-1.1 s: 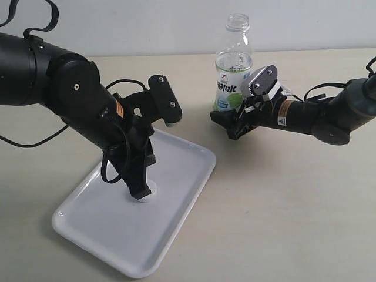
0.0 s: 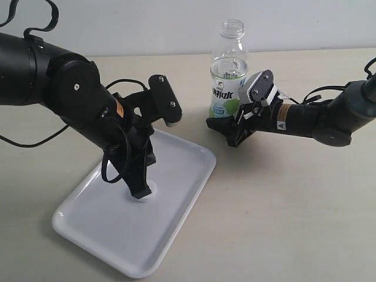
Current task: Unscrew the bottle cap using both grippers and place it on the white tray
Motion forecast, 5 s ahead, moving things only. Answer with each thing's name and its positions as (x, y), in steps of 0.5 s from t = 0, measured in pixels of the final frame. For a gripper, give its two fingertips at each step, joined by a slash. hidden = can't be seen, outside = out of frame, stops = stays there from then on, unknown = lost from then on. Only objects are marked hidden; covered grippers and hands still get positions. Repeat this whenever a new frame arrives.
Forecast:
robot's left gripper: (153, 163)/(153, 163) (153, 163)/(153, 163) (153, 162)/(153, 163) (152, 164)/(152, 164) (152, 164)/(152, 164) (152, 164)/(152, 164) (152, 163)/(152, 163) (144, 93)/(145, 94) (5, 120)/(6, 121) outside outside
robot's right gripper: (207, 122)/(223, 102) (205, 127)/(219, 106) (203, 106)/(226, 78) (200, 89)/(225, 62) (198, 53)/(224, 21) outside outside outside (362, 80)/(362, 80) (374, 133)/(374, 133) (372, 143)/(372, 143)

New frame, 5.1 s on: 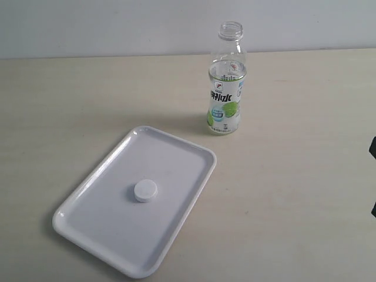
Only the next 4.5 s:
robot's right gripper: (372, 143)/(372, 143) (372, 143)/(372, 143) outside outside outside stops

